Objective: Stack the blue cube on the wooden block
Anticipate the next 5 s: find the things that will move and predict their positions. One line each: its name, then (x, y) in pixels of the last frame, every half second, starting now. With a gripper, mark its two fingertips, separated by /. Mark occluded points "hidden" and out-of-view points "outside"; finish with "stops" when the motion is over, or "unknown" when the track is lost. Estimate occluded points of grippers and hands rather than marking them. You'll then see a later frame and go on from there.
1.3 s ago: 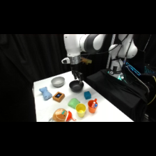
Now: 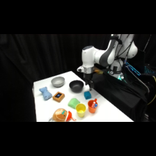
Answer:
blue cube: (88, 95) (88, 95) (88, 95) (88, 95) (88, 95) (88, 93) (87, 89) (83, 87) (77, 85) (68, 85) (62, 87)
gripper: (86, 85)/(91, 90) (88, 89)/(92, 95) (88, 92)/(91, 98) (86, 93)/(90, 100) (86, 95)/(88, 98) (87, 93)/(89, 96) (88, 88)/(90, 92) (85, 86)/(87, 89) (77, 85)/(79, 88) (68, 85)/(69, 89) (62, 87)/(62, 90)

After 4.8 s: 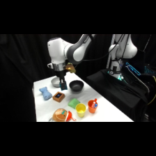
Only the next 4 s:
blue cube: (64, 86) (60, 89) (59, 92) (60, 92) (60, 93) stops
gripper: (64, 86)/(64, 89) (60, 89)/(60, 92) (59, 90)/(59, 94) (60, 91)/(60, 94) (60, 92)/(60, 96) (60, 94)/(60, 97) (59, 92)/(59, 97) (58, 88)/(57, 94) (58, 81)/(58, 87)

